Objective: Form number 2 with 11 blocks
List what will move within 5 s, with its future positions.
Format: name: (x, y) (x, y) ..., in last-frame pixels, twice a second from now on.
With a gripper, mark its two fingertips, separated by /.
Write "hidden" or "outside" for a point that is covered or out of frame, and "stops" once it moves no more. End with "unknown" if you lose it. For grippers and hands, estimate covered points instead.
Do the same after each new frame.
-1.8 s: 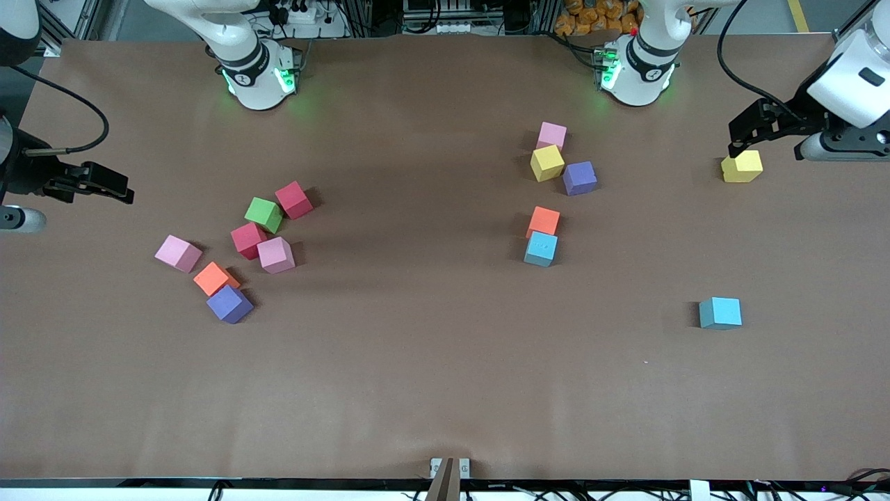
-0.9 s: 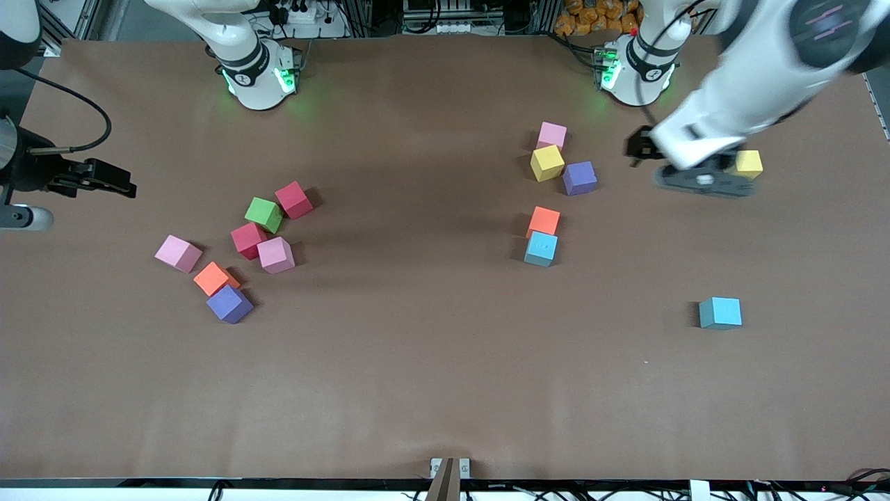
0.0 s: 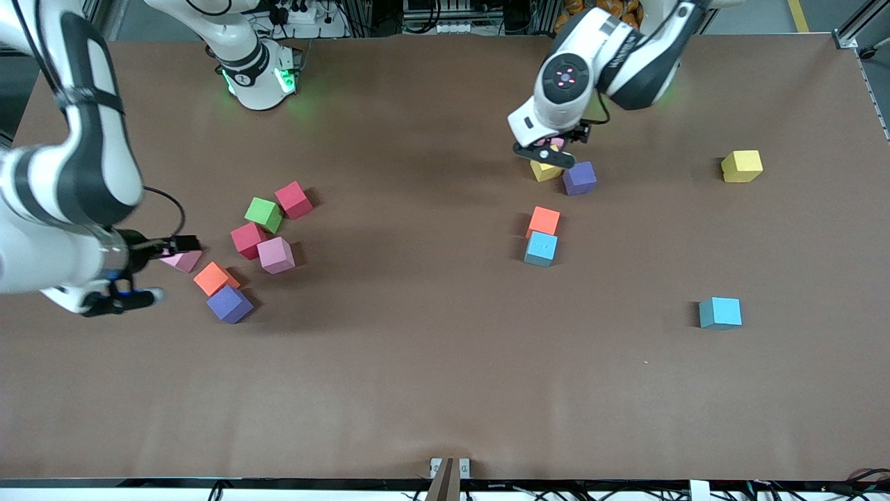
pink block: (551, 136) (551, 136) (551, 136) (551, 136) (551, 136) (551, 136) (551, 136) (551, 136) (550, 137) (519, 136) (478, 133)
pink block: (275, 255) (275, 255) (275, 255) (275, 255) (275, 255) (276, 256) (277, 256) (277, 257) (279, 261) (294, 259) (314, 254)
robot's left gripper: (533, 129)/(570, 138) (536, 130)/(571, 137) (529, 128)/(563, 133) (529, 130)/(563, 135) (531, 130)/(564, 135) (530, 131)/(564, 136) (531, 132)/(564, 138) (533, 132)/(565, 139) (539, 135)/(560, 139) (511, 130)/(532, 134) (463, 117)/(484, 120)
robot's right gripper: (156, 254)/(199, 245) (232, 270)/(267, 259) (254, 274)/(287, 263) (258, 270)/(290, 258) (254, 262)/(288, 248) (257, 265)/(290, 249) (257, 263)/(289, 247) (260, 262)/(288, 248) (266, 262)/(285, 253) (277, 263)/(296, 255) (306, 252)/(326, 246)

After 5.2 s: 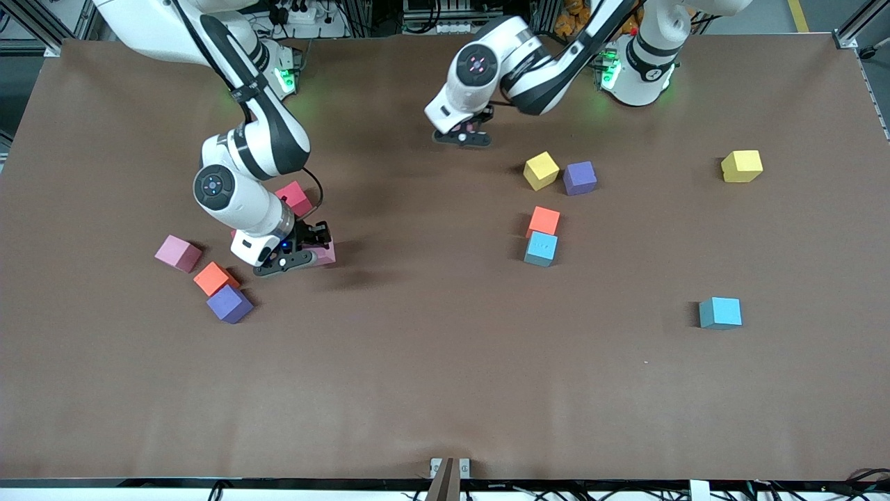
pink block: (467, 132) (446, 143) (440, 149) (443, 154) (442, 154) (441, 151) (441, 149) (441, 145) (446, 146) (441, 140) (439, 139)
pink block: (320, 253) (320, 253) (320, 253) (321, 252) (321, 252) (321, 252) (321, 252) (322, 251) (345, 243) (378, 217) (390, 197)
robot's left gripper: (448, 119)/(469, 121) (430, 132)/(451, 134) (428, 136)/(448, 137) (431, 139)/(451, 139) (429, 140)/(448, 139) (428, 138)/(447, 137) (428, 136)/(447, 136) (419, 134)/(452, 134) (430, 138)/(466, 137) (485, 178)/(524, 177) (527, 191)/(563, 186)
robot's right gripper: (306, 252)/(326, 246) (306, 251)/(326, 245) (306, 251)/(326, 245) (307, 250)/(326, 245) (307, 250)/(326, 245) (307, 250)/(327, 245) (308, 250)/(327, 244) (308, 250)/(327, 244) (330, 243)/(348, 231) (367, 221)/(375, 203) (389, 199)/(391, 181)

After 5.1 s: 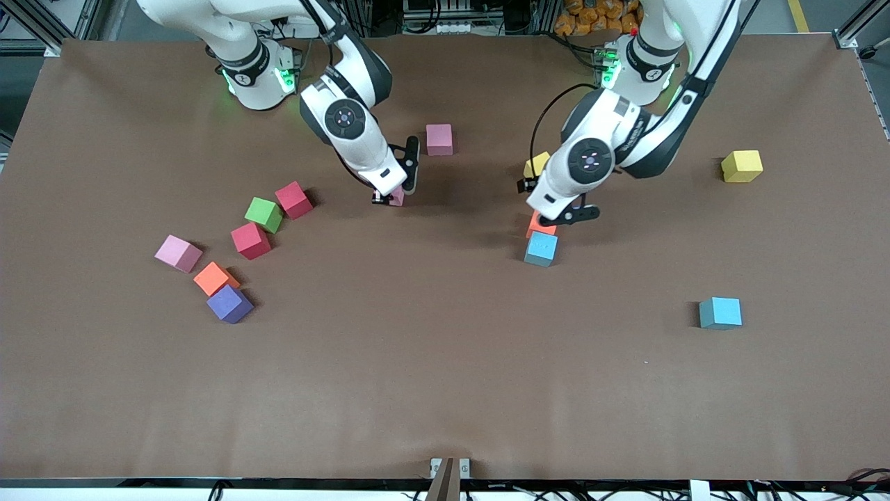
pink block: (391, 193) (398, 171) (401, 157) (408, 147) (412, 143) stops
yellow block: (541, 170) (541, 170) (541, 170) (540, 171) (540, 171) (539, 173) (536, 172) (528, 169) (515, 161) (499, 150) (484, 139)
robot's left gripper: (529, 188)/(565, 181) (537, 185)/(569, 171) (532, 182)/(562, 165) (531, 175)/(561, 158) (530, 178)/(559, 161) (526, 179)/(555, 163) (530, 177)/(548, 167) (524, 180)/(539, 167) (497, 158)/(506, 140) (480, 148)/(483, 128) (480, 146)/(479, 126)
robot's right gripper: (389, 197)/(391, 179) (398, 176)/(398, 159) (403, 161)/(404, 144) (407, 152)/(408, 136) (413, 148)/(414, 132) (415, 147)/(416, 131) (416, 148)/(417, 132) (416, 150)/(419, 122) stops

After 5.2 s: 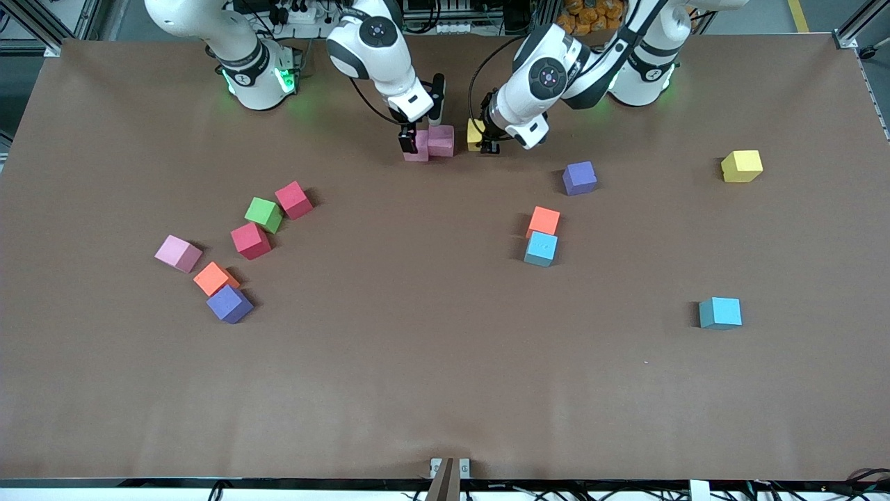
purple block: (229, 303) (229, 303) (229, 303) (229, 303) (229, 303) (230, 304) (232, 306) (244, 309) (280, 304) (321, 290) (359, 269)
robot's right gripper: (414, 151)/(418, 123) (387, 166)/(397, 135) (298, 225)/(324, 196) (217, 282)/(248, 254) (205, 313)/(236, 286) (213, 317)/(241, 292) (217, 316)/(238, 296) (231, 317)/(247, 301) (267, 311)/(285, 295) (307, 295)/(326, 281) (348, 269)/(370, 258)

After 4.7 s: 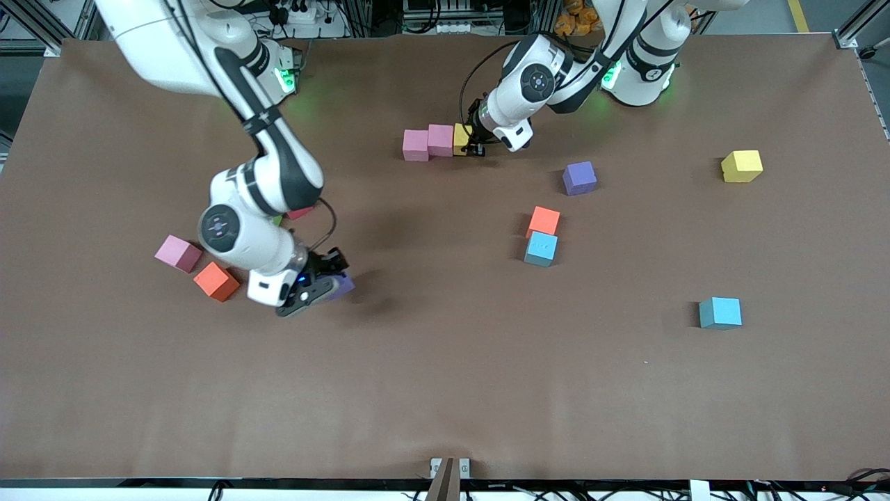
purple block: (337, 284) (374, 259) (404, 228) (424, 206) (440, 188) (449, 174) (463, 177) (467, 176) (468, 172) (469, 165) (468, 160)
robot's left gripper: (464, 151)/(465, 131) (467, 160)/(467, 128) (464, 160)/(464, 128) (465, 156)/(468, 123) (486, 168)/(496, 137) (513, 190)/(534, 163) (535, 191)/(566, 174) (555, 191)/(590, 181) (559, 187)/(594, 181) (567, 186)/(602, 178) (569, 185)/(603, 177)
robot's right gripper: (323, 286)/(343, 274) (360, 260)/(381, 250) (388, 232)/(409, 225) (415, 200)/(436, 196) (427, 185)/(449, 183) (439, 172)/(461, 171) (455, 177)/(476, 175) (457, 176)/(477, 174) (458, 172)/(478, 170) (458, 164)/(478, 163) (458, 159)/(478, 158)

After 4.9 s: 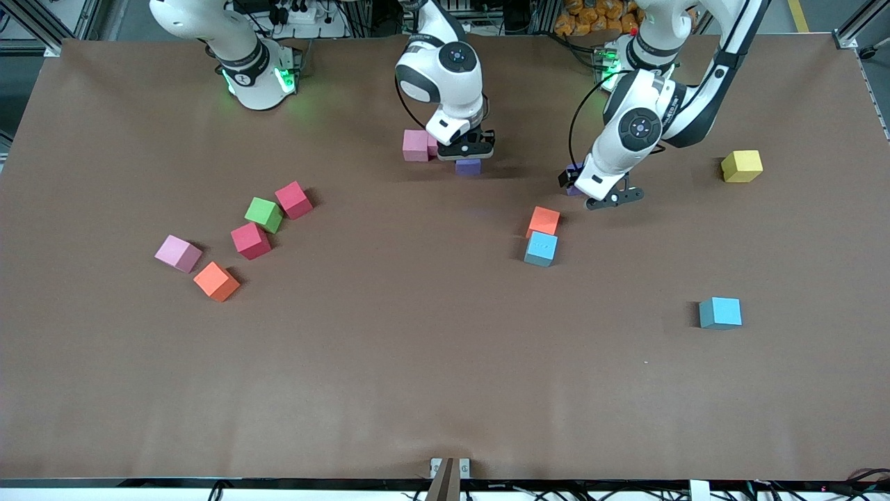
purple block: (580, 178) (580, 178) (580, 178) (580, 178) (580, 178) (579, 179) (578, 180) (578, 181) (562, 183) (523, 179) (498, 179)
robot's left gripper: (569, 186)/(603, 178) (570, 186)/(603, 178) (568, 186)/(601, 178) (569, 186)/(599, 179) (569, 185)/(599, 178) (568, 184)/(599, 177) (569, 182)/(598, 175) (571, 181)/(591, 176) (560, 184)/(581, 180) (511, 171)/(532, 169) (483, 171)/(504, 168)
robot's right gripper: (458, 160)/(478, 158) (451, 158)/(483, 157) (452, 166)/(486, 165) (422, 207)/(458, 204) (359, 241)/(397, 230) (278, 276)/(313, 254) (215, 286)/(249, 262) (197, 288)/(227, 263) (199, 295)/(228, 269) (199, 293)/(227, 269) (209, 291)/(226, 276)

